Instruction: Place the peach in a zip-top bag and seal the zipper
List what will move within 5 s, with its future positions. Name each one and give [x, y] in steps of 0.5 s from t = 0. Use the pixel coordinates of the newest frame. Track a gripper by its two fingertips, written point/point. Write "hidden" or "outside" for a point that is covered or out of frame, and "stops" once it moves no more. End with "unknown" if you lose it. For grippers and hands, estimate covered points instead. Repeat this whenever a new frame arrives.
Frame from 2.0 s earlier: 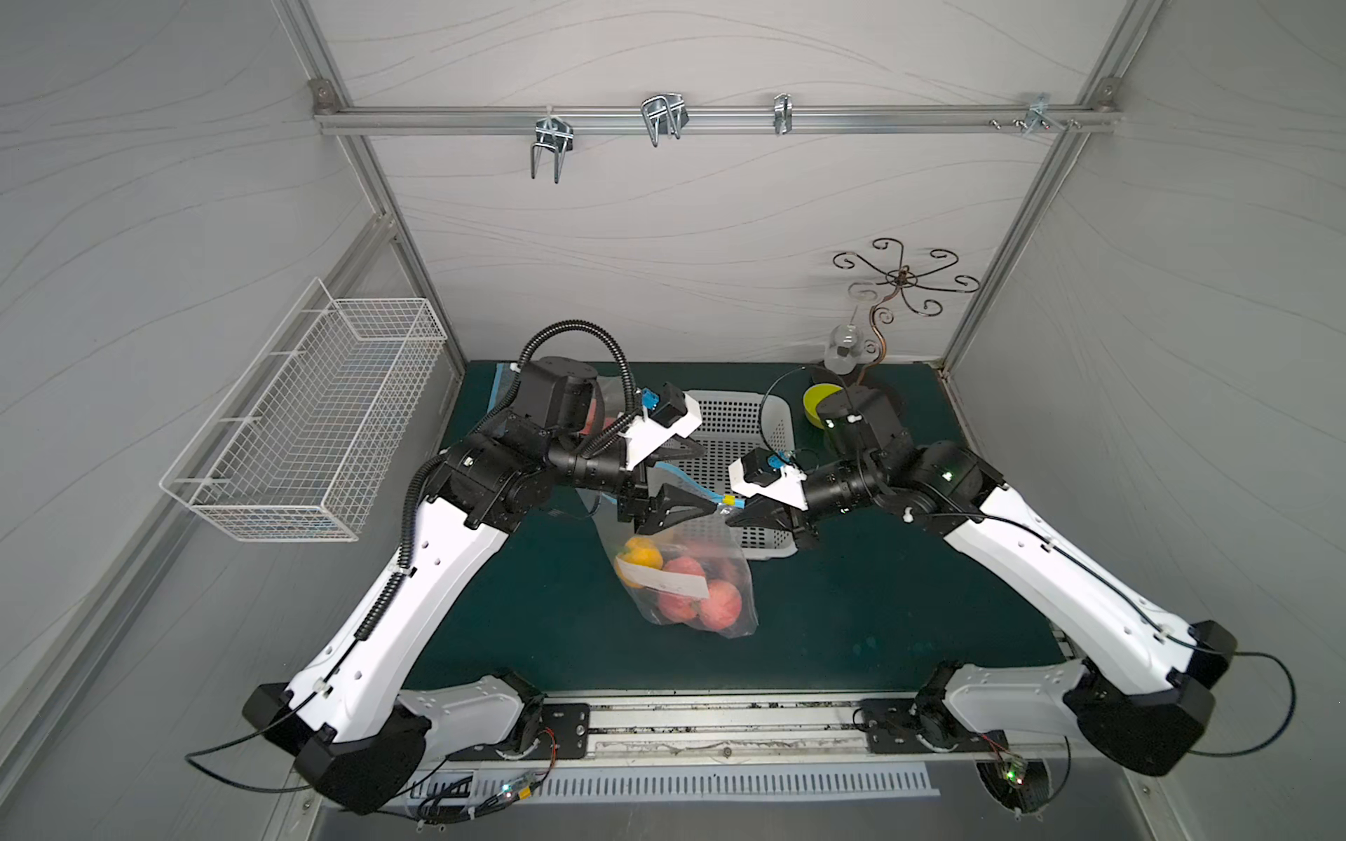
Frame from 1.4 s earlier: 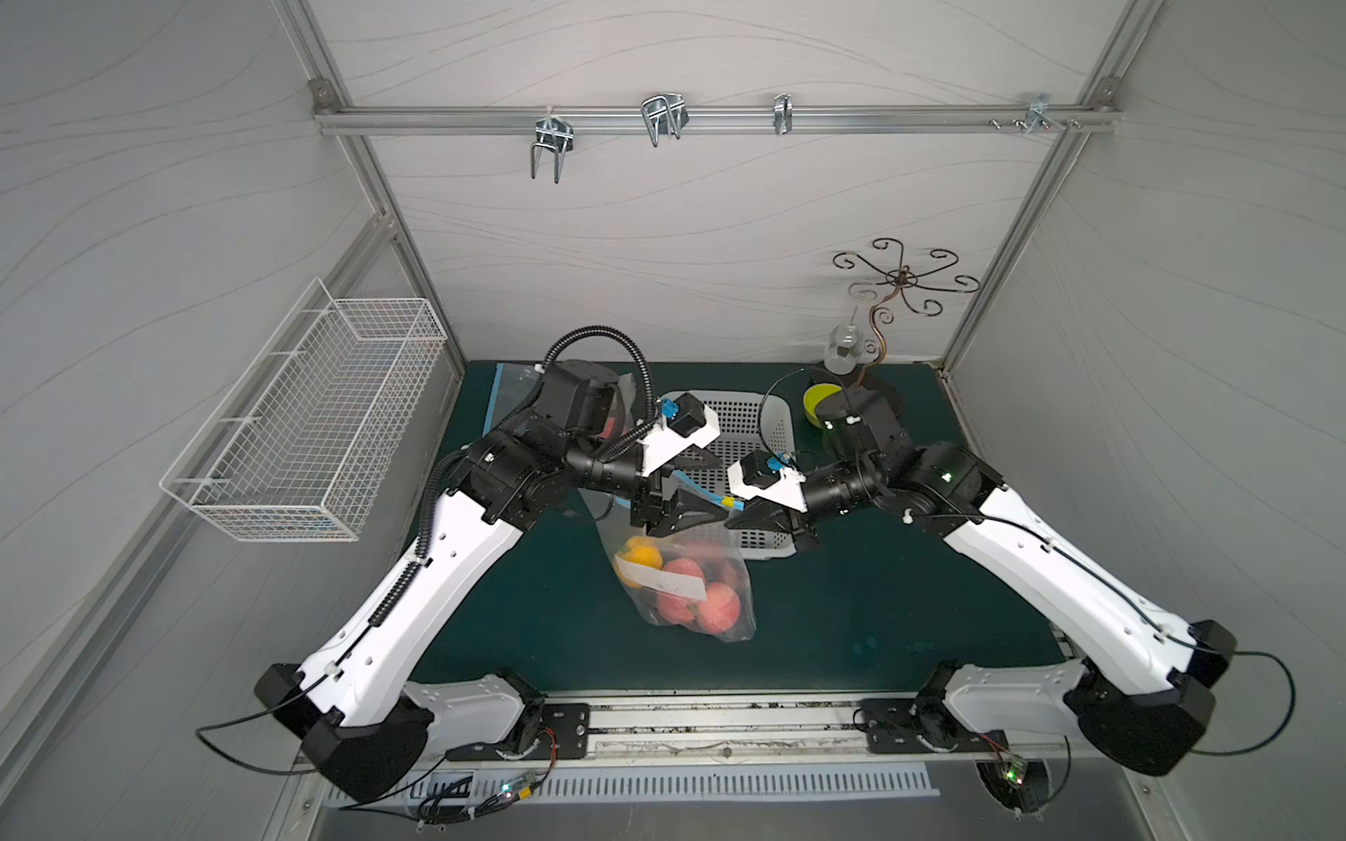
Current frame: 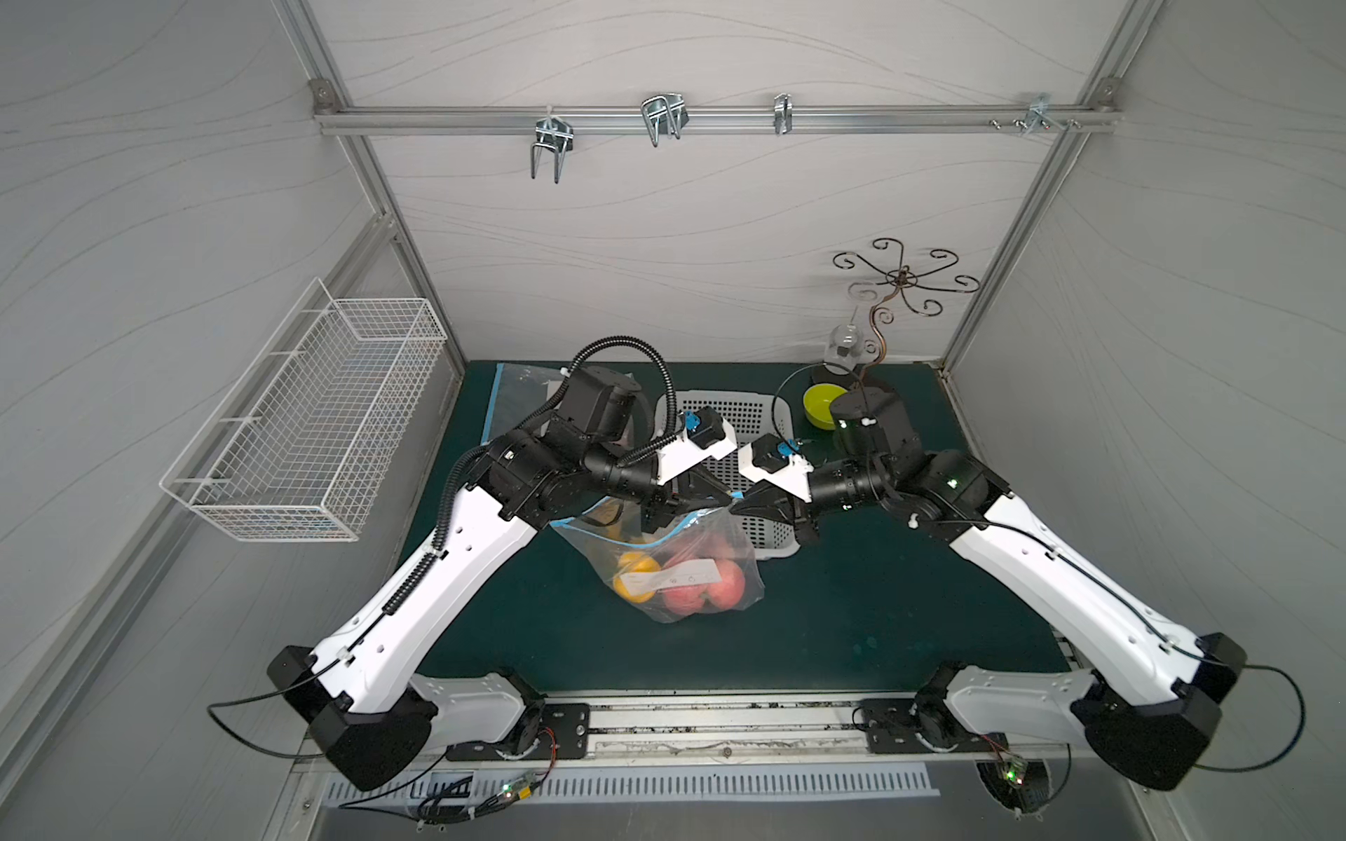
clear zip-top bag of fruit: [667, 555] [677, 557] [694, 561] [691, 560] stops
robot's left gripper: [729, 498]/[729, 499] [723, 492]/[723, 494] [717, 486]/[718, 488] [717, 493]/[717, 495] [711, 502]/[711, 504] [712, 504]/[712, 506] [712, 494]/[716, 519] [716, 505]/[716, 507] [714, 498]/[714, 499] [707, 494]/[708, 497] [681, 499]/[682, 502]
robot's right gripper: [731, 508]/[731, 507] [741, 496]/[741, 495] [748, 485]/[749, 485] [754, 494]/[754, 493] [759, 508]/[755, 479] [735, 507]/[730, 484] [729, 500]/[729, 498] [730, 498]/[730, 497] [736, 493]/[735, 491] [749, 484]/[749, 483] [765, 475]/[765, 474]

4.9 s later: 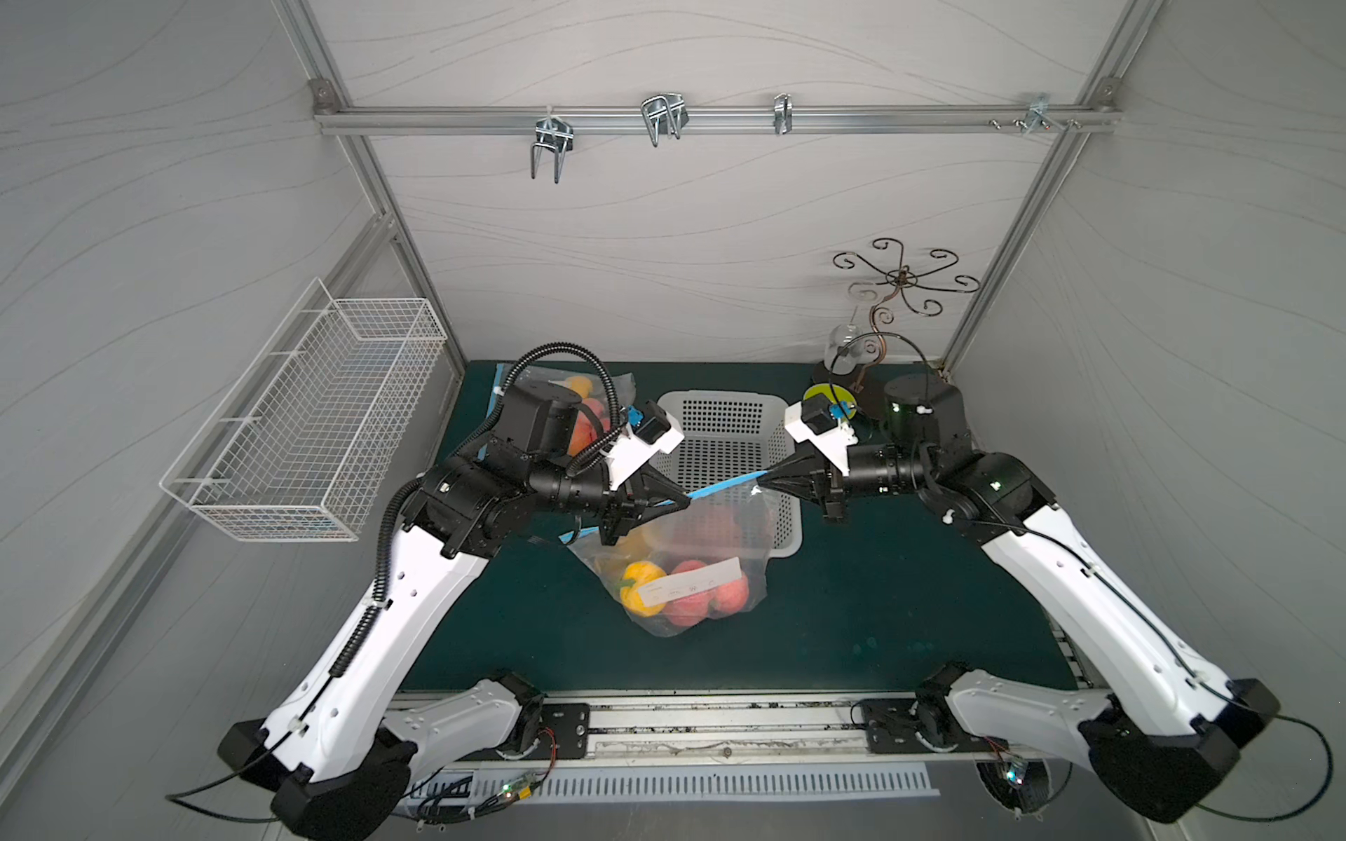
clear zip-top bag of fruit: [679, 557] [703, 551] [719, 547] [733, 544] [727, 554] [716, 559] [712, 552] [686, 527] [646, 495] [605, 463] [602, 459]
robot's left gripper: [687, 499]/[688, 502] [663, 504]/[664, 508] [646, 511]/[648, 515] [630, 511]/[634, 519] [661, 479]/[679, 528] [698, 490]/[712, 538] [708, 523]/[708, 523] [676, 473]/[676, 474] [617, 411]/[618, 412] [575, 399]/[575, 399] [597, 410]/[597, 411]
robot's right gripper: [760, 477]/[760, 476] [791, 472]/[792, 471] [812, 468]/[812, 467] [813, 467]/[813, 467] [789, 491]/[789, 490] [770, 499]/[770, 498] [770, 501]/[773, 477] [814, 453]/[843, 434] [801, 484]/[830, 483] [786, 500]/[802, 503] [804, 491]/[810, 492]

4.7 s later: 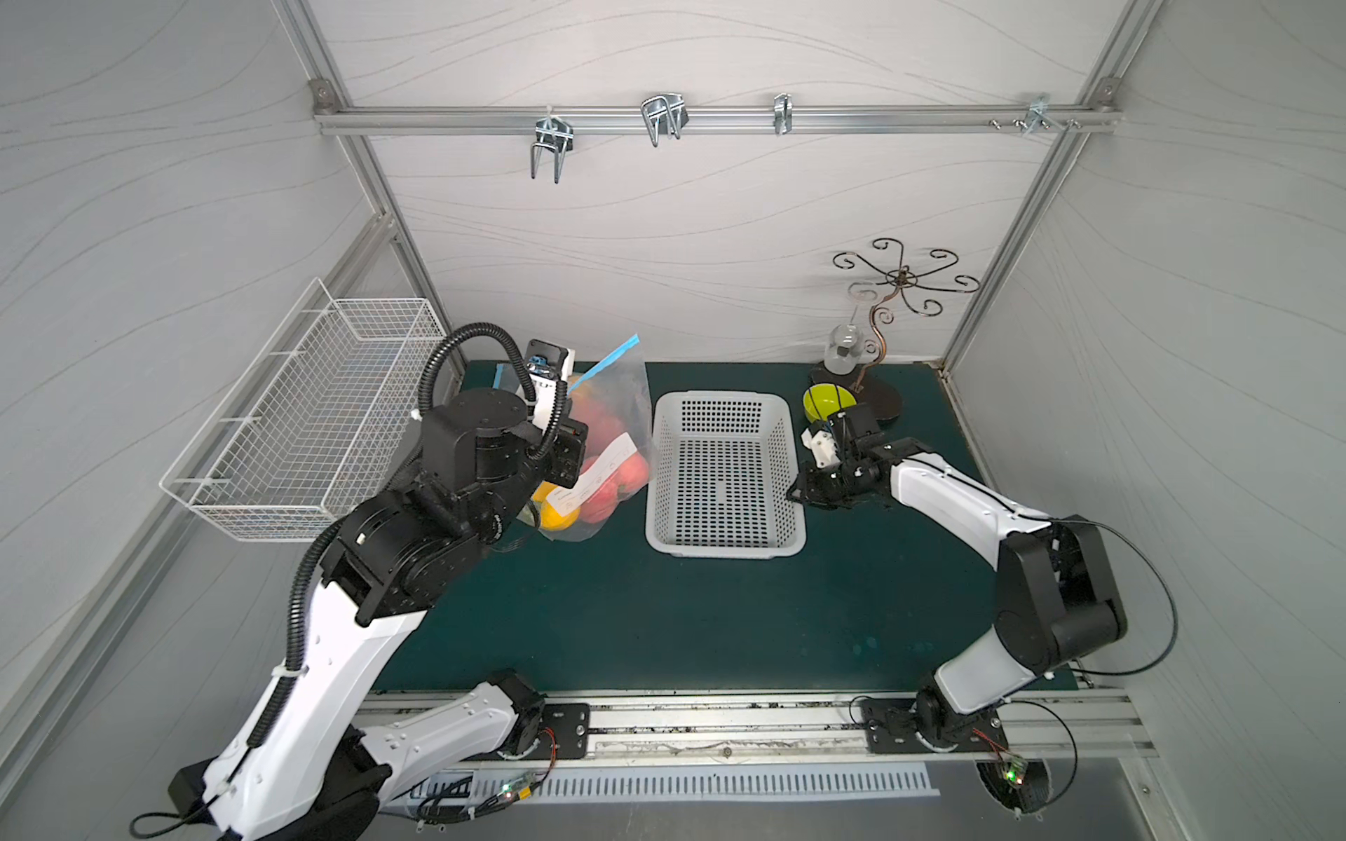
clear zip-top bag of fruit: [589, 450] [610, 465] [622, 484] [602, 516] [581, 525] [552, 524] [543, 528] stops
white perforated plastic basket: [723, 471] [750, 476] [772, 479] stops
robot's left gripper: [575, 403]/[575, 403] [624, 427]/[624, 427] [571, 464]/[571, 464] [537, 499]/[538, 499] [514, 500]/[514, 500] [479, 499]/[480, 499] [450, 494]/[500, 499] [467, 463]/[525, 456] [460, 511]/[506, 480] [457, 528]/[508, 501] [498, 517]/[548, 503]
robot's right gripper: [788, 496]/[795, 497] [820, 495]/[826, 497] [837, 502]/[847, 504] [833, 502]/[845, 504] [831, 495]/[843, 497] [826, 494]/[838, 496] [818, 491]/[838, 495] [828, 463]/[864, 464] [878, 465]/[925, 471] [895, 478]/[942, 486] [880, 488]/[925, 495]

